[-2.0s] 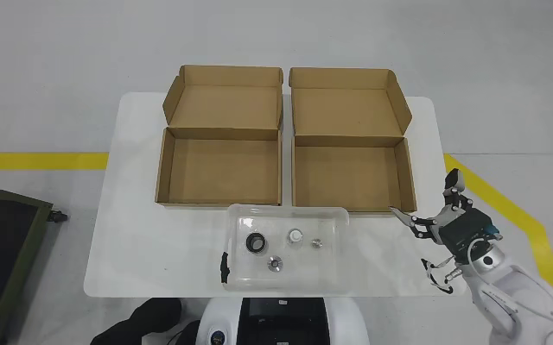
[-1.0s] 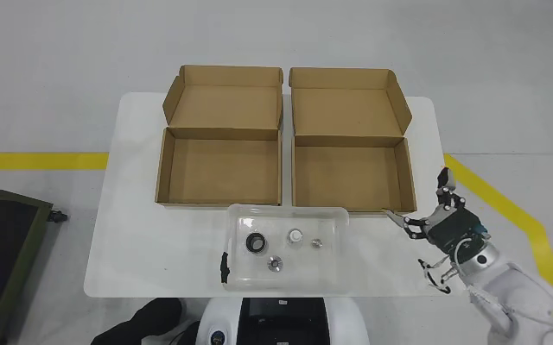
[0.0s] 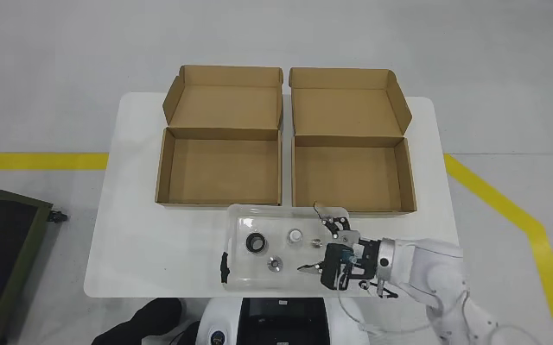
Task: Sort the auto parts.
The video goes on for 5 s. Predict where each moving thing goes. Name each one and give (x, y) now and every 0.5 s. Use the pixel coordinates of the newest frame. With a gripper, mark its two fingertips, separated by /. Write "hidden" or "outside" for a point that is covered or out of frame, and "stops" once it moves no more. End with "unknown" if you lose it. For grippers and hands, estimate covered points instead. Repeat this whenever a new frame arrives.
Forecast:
white spray bottle: (295, 237) (295, 237) (295, 237) (294, 238) (297, 229) (308, 206) (319, 182) (323, 169) (315, 170) (303, 172) (307, 167)
robot's right gripper: (299, 271)/(311, 206) (293, 278)/(299, 216) (290, 268)/(295, 219) (287, 247)/(290, 226) (284, 247)/(286, 229) (284, 227)/(290, 204) (296, 198)/(305, 169) (327, 176)/(341, 140) (323, 177)/(336, 141) (293, 183)/(303, 158) (297, 175)/(306, 157)

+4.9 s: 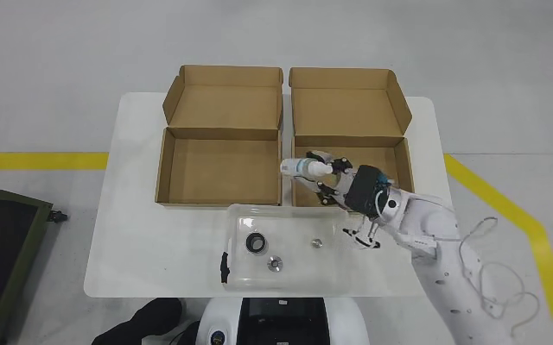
white spray bottle: (305, 168) (317, 165) (318, 167) (316, 171) stops
robot's right gripper: (295, 176)/(304, 156) (308, 170)/(317, 155) (311, 172)/(318, 158) (307, 176)/(314, 163) (302, 188)/(324, 147) (298, 210)/(318, 149) (299, 263)/(306, 196) (312, 273)/(314, 210) (313, 271)/(312, 222) (315, 262)/(312, 225) (315, 255)/(312, 227)

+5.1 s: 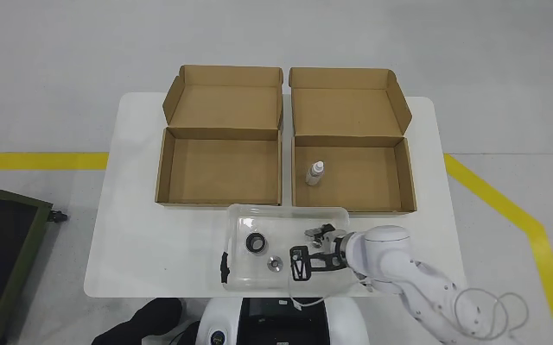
small bottle with silver cap: (316, 244) (316, 243) (299, 245) (276, 227) (292, 178) (315, 142) (335, 125) (315, 141) (316, 157) (353, 169) (359, 174)
robot's right gripper: (315, 255)/(312, 228) (315, 246)/(313, 236) (297, 251)/(296, 241) (271, 232)/(273, 219) (287, 185)/(292, 170) (307, 145)/(317, 124) (326, 133)/(341, 109) (302, 146)/(311, 128) (306, 166)/(311, 152) (345, 172)/(349, 161) (350, 178)/(353, 169)

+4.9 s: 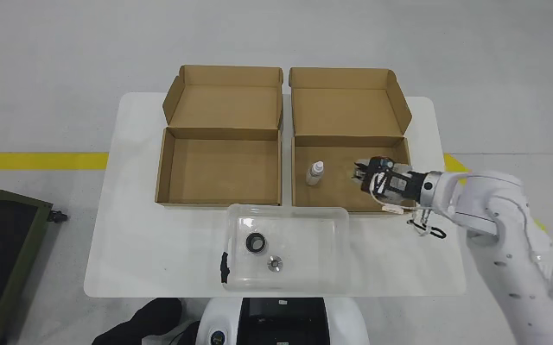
small bottle with silver cap: (359, 173) (355, 175) (347, 178) (341, 179) hidden hidden (341, 179) stops
robot's right gripper: (352, 177)/(355, 167) (342, 181)/(344, 172) (341, 183)/(343, 175) (335, 192)/(339, 168) (336, 183)/(343, 153) (316, 220)/(320, 181) (290, 259)/(286, 226) (289, 267)/(284, 236) (285, 280)/(277, 241) (276, 276)/(269, 247) (273, 271)/(269, 254)

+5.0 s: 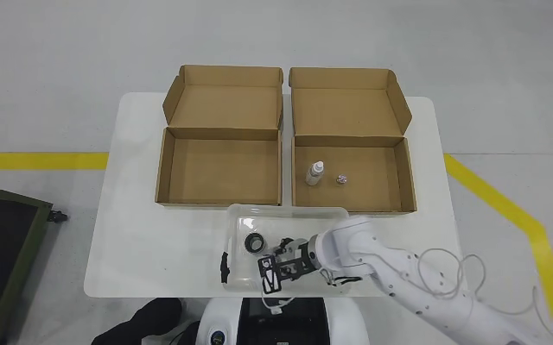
silver metal bushing: (274, 262) (269, 254) (258, 233) (259, 210) (268, 185) (278, 162) (264, 171) (244, 187) (244, 180) (242, 179) hidden
robot's right gripper: (273, 271)/(269, 254) (270, 266)/(266, 248) (251, 249)/(250, 226) (247, 218)/(250, 190) (259, 192)/(267, 158) (267, 178)/(277, 143) (251, 186)/(257, 157) (232, 204)/(235, 181) (236, 189)/(238, 171) (233, 187)/(235, 170) (225, 191)/(227, 174)

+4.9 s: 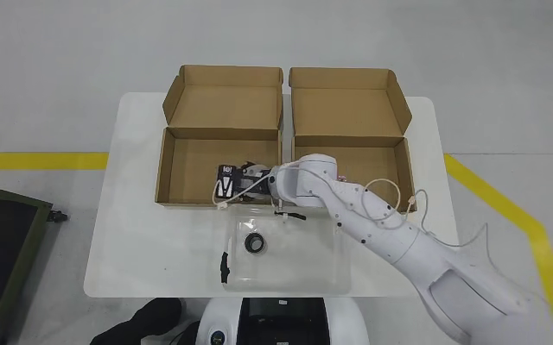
black bearing ring: (254, 242) (254, 242) (254, 242) (254, 242) (254, 242) (254, 242) (254, 242) (254, 242) (253, 243) (252, 241) (253, 231)
robot's right gripper: (226, 190)/(228, 173) (226, 188)/(228, 172) (229, 192)/(233, 169) (218, 189)/(223, 155) (218, 209)/(220, 170) (244, 247)/(241, 203) (252, 267)/(250, 219) (255, 265)/(254, 224) (251, 261)/(250, 228) (247, 259)/(247, 234) (246, 250)/(247, 220)

